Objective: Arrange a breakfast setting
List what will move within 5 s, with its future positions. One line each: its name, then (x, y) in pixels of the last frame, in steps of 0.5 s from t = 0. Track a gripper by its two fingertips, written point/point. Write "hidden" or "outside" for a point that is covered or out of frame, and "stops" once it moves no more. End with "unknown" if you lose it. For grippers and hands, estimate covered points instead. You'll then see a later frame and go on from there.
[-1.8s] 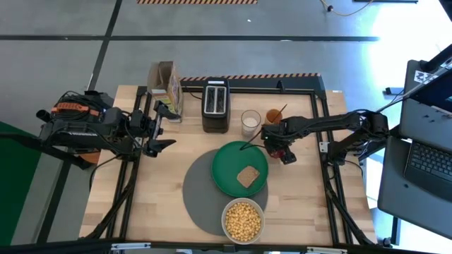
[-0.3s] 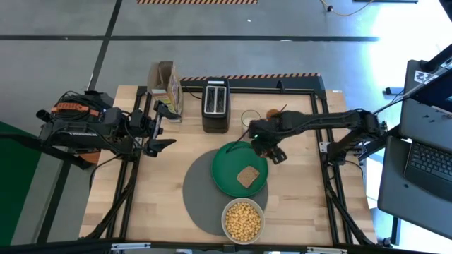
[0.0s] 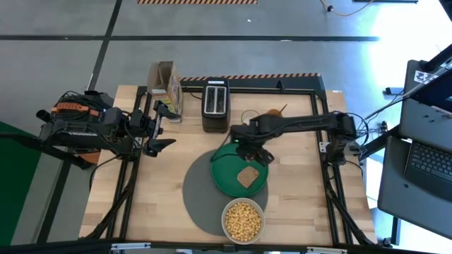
robot's right gripper: (254, 158)/(245, 146) (244, 159)/(234, 149) (240, 161)/(229, 152) (242, 162)/(231, 154) (242, 162)/(231, 152) (246, 162)/(233, 150) (244, 157)/(231, 143) (246, 156)/(234, 140) (241, 153)/(233, 134) (262, 134)/(269, 115) (283, 111)/(300, 102)

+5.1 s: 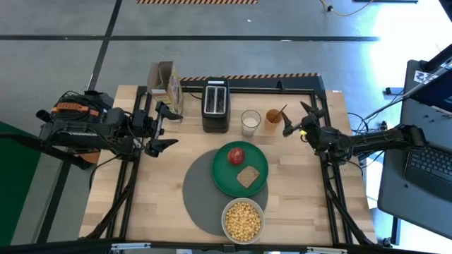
golden spoon: (278, 115) (278, 115) (278, 115) (278, 115) (278, 115) (278, 114) (279, 113) (278, 110) (276, 108) (274, 105) (272, 103)
robot's left gripper: (183, 118)/(178, 140) (182, 117)/(178, 139) (182, 117)/(178, 139) (182, 117)/(178, 139) (182, 117)/(178, 139) (182, 117)/(178, 139) (182, 117)/(178, 139) (182, 117)/(178, 139) (183, 117)/(178, 139) (183, 115)/(180, 137) (181, 105)/(183, 126)
robot's right gripper: (283, 111)/(300, 102) (282, 109)/(298, 105) (280, 107)/(290, 104) (280, 107)/(286, 105) (281, 108)/(284, 107) (283, 107)/(283, 107) (281, 106)/(281, 106) (277, 106)/(277, 106) (275, 102)/(275, 102) (274, 98)/(274, 98) (270, 98)/(270, 98)

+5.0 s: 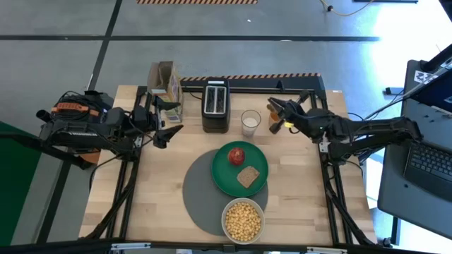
golden spoon: (272, 103) (256, 116) (247, 129) (247, 140) (246, 143) (244, 147) (241, 149) (239, 151) (236, 153) (235, 157) (235, 158)
robot's left gripper: (181, 105)/(183, 126) (203, 121)/(201, 143) (230, 143)/(226, 151) (237, 145)/(228, 139) (242, 159)/(237, 148) (244, 160)/(239, 149) (243, 164)/(240, 152) (243, 161)/(239, 150) (241, 158)/(238, 152) stops
robot's right gripper: (270, 98)/(270, 98) (254, 112)/(254, 112) (249, 122)/(249, 122) (248, 131)/(248, 131) (245, 141)/(245, 141) (244, 140)/(244, 140) (236, 147)/(236, 147) (236, 147)/(236, 147) (236, 144)/(236, 144) stops

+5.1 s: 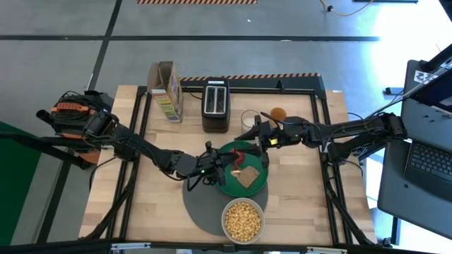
golden spoon: (235, 158) (230, 166) (221, 180) (209, 198) (208, 205) (217, 208) (217, 212) stops
robot's left gripper: (238, 155)/(238, 155) (236, 159)/(236, 158) (223, 175)/(223, 175) (209, 201)/(209, 202) (209, 202)/(209, 202) (219, 208)/(219, 209) (219, 211)/(219, 211) (219, 211)/(218, 211) (219, 211)/(218, 211) (219, 208)/(218, 208) (218, 201)/(217, 202)
robot's right gripper: (236, 148)/(235, 140) (254, 142)/(253, 124) (253, 152)/(252, 136) (253, 165)/(251, 149) (252, 154)/(253, 138) stops

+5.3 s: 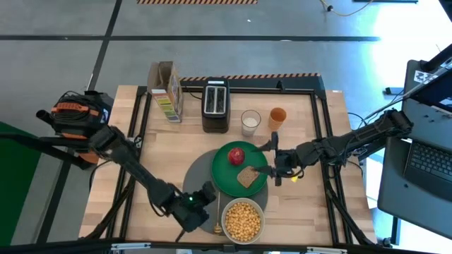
robot's left gripper: (216, 197)/(215, 198) (230, 166)/(230, 168) (187, 128)/(187, 130) (157, 122)/(157, 124) (166, 124)/(166, 127) (180, 140)/(180, 142) stops
robot's right gripper: (252, 167)/(250, 152) (270, 157)/(271, 140) (299, 136)/(302, 119) (312, 130)/(317, 114) (296, 135)/(300, 121) (286, 141)/(288, 128) (282, 145)/(284, 133) stops

